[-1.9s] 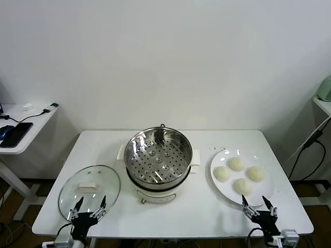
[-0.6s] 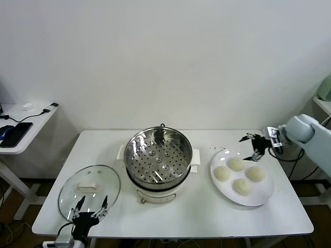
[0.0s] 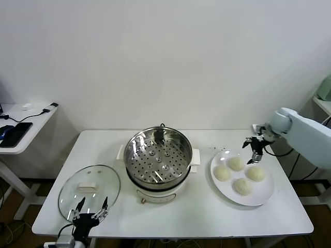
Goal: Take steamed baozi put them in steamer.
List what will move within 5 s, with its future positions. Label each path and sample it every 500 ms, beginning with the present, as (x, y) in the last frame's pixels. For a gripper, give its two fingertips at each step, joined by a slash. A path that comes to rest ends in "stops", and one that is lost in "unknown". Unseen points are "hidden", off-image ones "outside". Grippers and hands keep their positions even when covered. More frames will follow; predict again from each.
white baozi: (236, 164) (236, 164) (233, 159) (220, 136) (188, 133) (164, 140) (159, 143) stops
robot's right gripper: (241, 151)/(244, 167) (236, 156)/(239, 171) (236, 156)/(238, 168) (219, 128)/(224, 140) (169, 132)/(181, 141) (154, 140)/(168, 142) (154, 145)/(167, 147) (153, 141)/(171, 145) (178, 122)/(195, 133) (226, 140)/(235, 157) (228, 160)/(233, 177)

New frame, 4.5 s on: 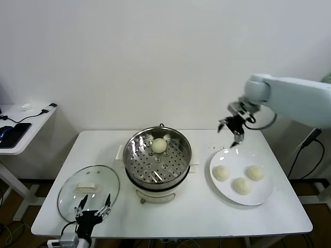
white baozi: (222, 173) (222, 173) (222, 173) (221, 173) (223, 165) (205, 143) (176, 140) (149, 153) (143, 156) stops
robot's left gripper: (86, 194)/(108, 192) (86, 196)/(108, 195) (86, 197)/(108, 196) (85, 197)/(107, 196) (87, 197)/(109, 196) (88, 194)/(110, 194) (93, 188)/(115, 188) (91, 186)/(113, 186) stops
robot's right gripper: (226, 140)/(235, 157) (228, 160)/(233, 177) (223, 164)/(227, 181) (221, 167)/(224, 181) (222, 159)/(226, 173) (203, 129)/(207, 143) (158, 137)/(161, 152) (144, 149)/(146, 163) (141, 151)/(143, 168) (165, 131)/(169, 148) (232, 144)/(238, 161)

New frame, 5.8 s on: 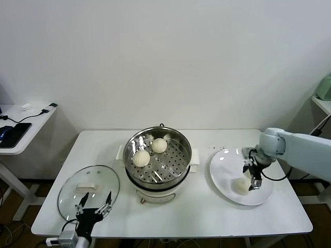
white baozi: (243, 186) (240, 176) (238, 166) (204, 157) (168, 154) (156, 173) (153, 174) stops
robot's right gripper: (244, 175)/(250, 193) (242, 179)/(246, 196) (237, 162)/(242, 177) (192, 127)/(204, 140) (157, 158)/(175, 164) (147, 174)/(165, 177) (145, 166)/(166, 170) (195, 130)/(211, 143) (245, 147)/(254, 164) (255, 162)/(262, 179) (255, 165)/(260, 181)

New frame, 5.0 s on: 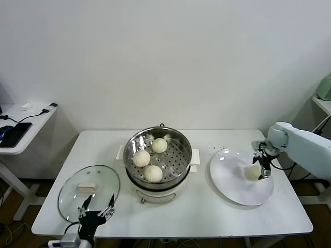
white baozi: (255, 173) (253, 168) (234, 149) (201, 139) (178, 151) (172, 157) stops
robot's left gripper: (90, 194)/(112, 192) (92, 194)/(114, 193) (94, 190)/(116, 189) (97, 186)/(119, 186) (96, 186)/(118, 186) (97, 188)/(119, 188) (95, 187)/(117, 187) (91, 182)/(113, 181) (83, 174)/(106, 173) (76, 170)/(100, 170) (64, 172)/(87, 176)
robot's right gripper: (255, 165)/(260, 181) (254, 165)/(259, 179) (235, 140)/(240, 153) (187, 131)/(190, 146) (175, 145)/(177, 159) (173, 152)/(175, 167) (168, 141)/(169, 159) (175, 96)/(166, 113) (221, 99)/(205, 109) (245, 138)/(227, 143) (246, 168)/(228, 169)

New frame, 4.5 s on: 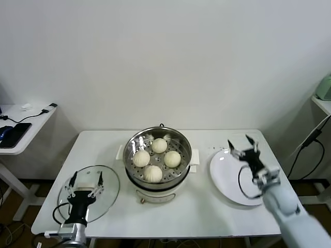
glass lid with white handle: (89, 194) (89, 194) (89, 194) (89, 194) (89, 194) (88, 195) (92, 189) (103, 174) (115, 160) (133, 149) (153, 150)
robot's left gripper: (76, 170)/(100, 170) (64, 172)/(87, 176) (79, 180)/(90, 189) (81, 178)/(87, 188) (82, 176)/(87, 185) (84, 179)/(85, 182) (79, 175)/(80, 176) (60, 150)/(62, 152) (89, 135)/(90, 136) (125, 130)/(126, 131) (150, 131)/(151, 133)
robot's right gripper: (245, 138)/(227, 143) (246, 168)/(228, 169) (250, 171)/(231, 172) (251, 172)/(231, 171) (250, 173)/(231, 173) (248, 174)/(228, 174) (246, 173)/(226, 174) (247, 170)/(227, 171) (243, 175)/(223, 177) (247, 177)/(227, 178) (253, 176)/(232, 176)

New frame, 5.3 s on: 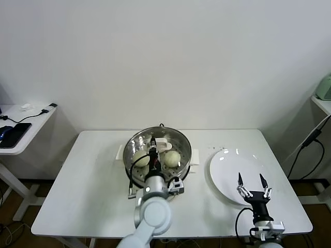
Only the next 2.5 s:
robot's left gripper: (153, 135)/(154, 137) (153, 138)/(153, 139) (154, 135)/(156, 142) (148, 130)/(157, 144) (93, 132)/(117, 140) (81, 167)/(103, 169)

